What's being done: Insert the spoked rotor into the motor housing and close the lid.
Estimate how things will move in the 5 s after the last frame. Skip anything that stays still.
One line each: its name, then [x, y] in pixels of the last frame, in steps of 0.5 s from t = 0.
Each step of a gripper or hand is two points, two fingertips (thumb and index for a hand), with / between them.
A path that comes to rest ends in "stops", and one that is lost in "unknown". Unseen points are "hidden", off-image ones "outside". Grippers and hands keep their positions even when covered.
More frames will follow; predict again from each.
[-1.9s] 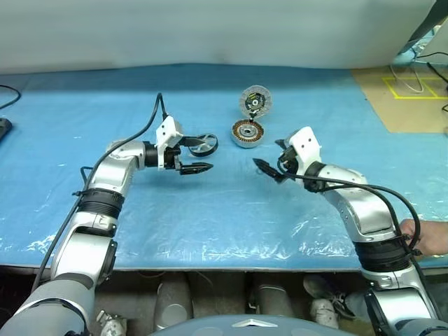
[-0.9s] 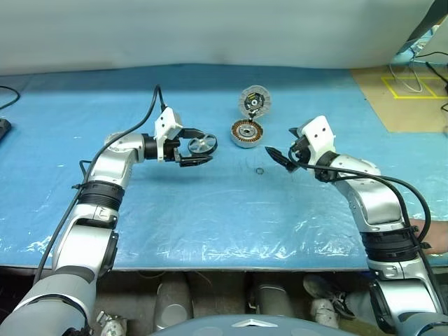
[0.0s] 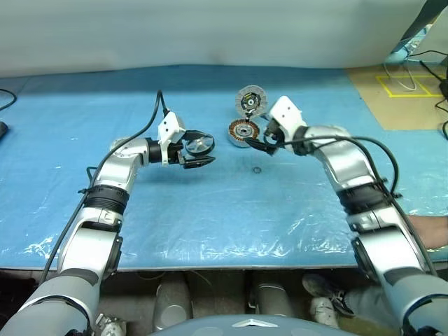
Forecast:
motor housing with copper windings: [244, 132] [243, 132] [242, 132] [238, 136] [233, 142] [227, 152] [229, 168] [226, 172] stops
round lid with circuit board: [251, 101] [251, 100] [251, 99] [245, 103] [239, 108] [224, 117] [222, 133] [221, 137] [223, 136] stops
left gripper: [216, 158]/[207, 135] [214, 157]/[204, 134] [211, 155]/[201, 134] [212, 157]/[201, 135] [213, 158]/[202, 136] [213, 159]/[202, 136] [214, 162]/[203, 139] [217, 163]/[206, 140] [222, 165]/[211, 141] [227, 166]/[217, 143] [227, 183]/[221, 157]
right gripper: [244, 140]/[262, 117] [242, 145]/[254, 124] [239, 150]/[246, 130] [237, 152]/[242, 135] [234, 156]/[238, 141] [228, 166]/[231, 151] [228, 182]/[231, 167] [221, 180]/[227, 165] [238, 169]/[247, 158] [256, 159]/[267, 152] [264, 165]/[278, 159]
human hand: [406, 246]/[398, 228] [404, 245]/[395, 228] [402, 244]/[393, 228] [401, 244]/[394, 229] [400, 244]/[395, 230] [396, 250]/[393, 233] [395, 252]/[391, 235] [394, 251]/[389, 234] [398, 251]/[393, 234] [402, 252]/[397, 234] [386, 224]/[381, 212]

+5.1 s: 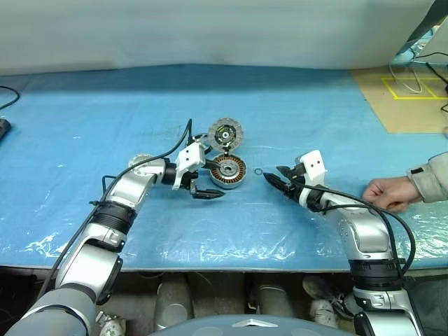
small metal ring: [259, 171] [258, 170] [256, 167] [266, 153] [266, 150] [265, 150] [263, 149] [253, 154] [235, 162] [222, 167] [223, 167]
left gripper: [225, 194]/[221, 166] [222, 190]/[218, 163] [221, 186]/[217, 159] [222, 184]/[217, 158] [222, 182]/[218, 156] [223, 179]/[218, 153] [223, 179]/[217, 152] [220, 181]/[215, 154] [215, 185]/[211, 158] [212, 188]/[208, 161] [213, 190]/[208, 164]
right gripper: [263, 174]/[277, 167] [256, 174]/[269, 166] [257, 179]/[269, 170] [258, 179]/[270, 171] [263, 166]/[277, 160] [261, 151]/[271, 148] [259, 149]/[267, 147] [250, 155]/[256, 152] [234, 163]/[238, 159] [220, 169]/[223, 163] [221, 169]/[224, 164]
human hand: [374, 206]/[369, 197] [298, 169]/[296, 162] [263, 169]/[257, 166] [270, 152]/[260, 148] outside outside outside outside outside outside outside

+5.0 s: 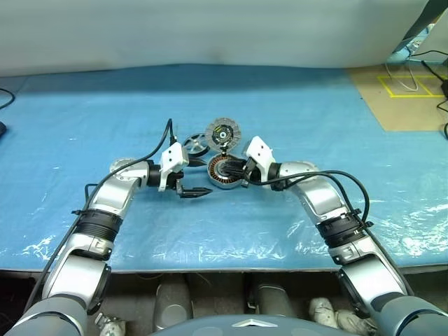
left gripper: [213, 190]/[208, 164] [215, 189]/[209, 162] [214, 189]/[209, 163] [214, 190]/[209, 164] [214, 190]/[209, 164] [214, 191]/[209, 165] [214, 191]/[209, 165] [213, 191]/[208, 165] [205, 174]/[197, 150] [196, 152]/[183, 131] [199, 146]/[190, 129]
right gripper: [221, 169]/[224, 164] [222, 169]/[225, 165] [222, 167]/[226, 162] [221, 168]/[227, 160] [221, 168]/[229, 157] [219, 162]/[229, 150] [221, 165]/[223, 161] [222, 167]/[223, 162] [233, 163]/[235, 158] [244, 157]/[247, 154] [250, 163]/[254, 157]

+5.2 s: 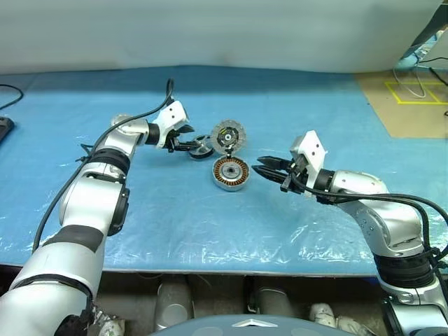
spoked rotor: [201, 147] [200, 147] [200, 147] [195, 152] [182, 162] [199, 162] [216, 163] [224, 163] [231, 165] [238, 165] [238, 165]
left gripper: [202, 145]/[195, 130] [204, 150]/[198, 136] [204, 151]/[200, 141] [198, 153]/[194, 146] [183, 164]/[180, 155] [199, 164]/[196, 155] [215, 165]/[213, 155] [222, 166]/[221, 156] [223, 167]/[220, 154] [218, 157]/[215, 140] [211, 161]/[208, 143]
human hand: outside outside outside outside outside outside [421, 178]/[415, 152] [403, 171]/[394, 149] stops

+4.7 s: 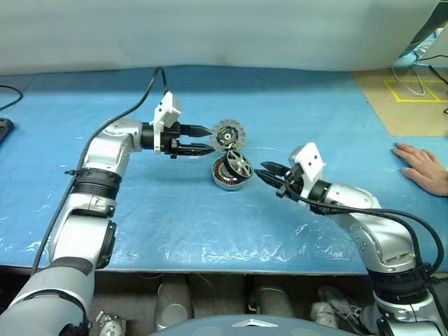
round lid with circuit board: [227, 136] [227, 136] [227, 136] [227, 135] [227, 135] [227, 135] [227, 135] [231, 134] [234, 135] stops
left gripper: [216, 149]/[213, 132] [207, 169]/[205, 150] [207, 171]/[204, 153] [207, 173]/[203, 155] [207, 173]/[202, 156] [206, 177]/[202, 159] stops
right gripper: [254, 170]/[260, 164] [251, 155]/[258, 144] [244, 157]/[251, 149] [237, 160]/[244, 155] [236, 158]/[242, 151] [235, 163]/[245, 153] [230, 168]/[241, 157] [230, 170]/[241, 159] [232, 167]/[240, 159] [234, 163]/[242, 156] [232, 170]/[242, 163]

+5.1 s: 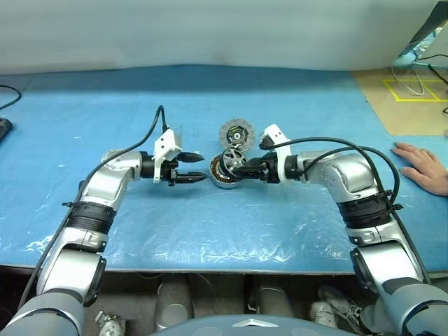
motor housing with copper windings: [227, 171] [227, 171] [226, 171] [222, 174] stops
spoked rotor: [234, 164] [232, 164] [234, 167] [236, 158] [233, 153] [226, 169] [225, 167] [224, 169] [216, 168] stops
left gripper: [209, 176]/[205, 158] [209, 181]/[204, 163] [209, 180]/[205, 162] [210, 179]/[207, 162] [211, 177]/[208, 160] [204, 187]/[203, 169] [203, 189]/[201, 171] [203, 189]/[200, 171] [199, 189]/[197, 171] stops
right gripper: [232, 171]/[242, 164] [229, 166]/[239, 160] [232, 169]/[239, 162] [235, 161]/[241, 156] [233, 155]/[239, 151] [226, 171]/[230, 165] [224, 169]/[230, 163] [224, 173]/[232, 164] [222, 169]/[234, 156] [218, 169]/[227, 154] [216, 173]/[225, 155]
human hand: [401, 169]/[392, 149] [400, 169]/[391, 149] [398, 167]/[389, 148] [400, 168]/[390, 148] [398, 168]/[390, 148] [400, 169]/[390, 148] [426, 183]/[426, 169] [421, 207]/[423, 197] stops

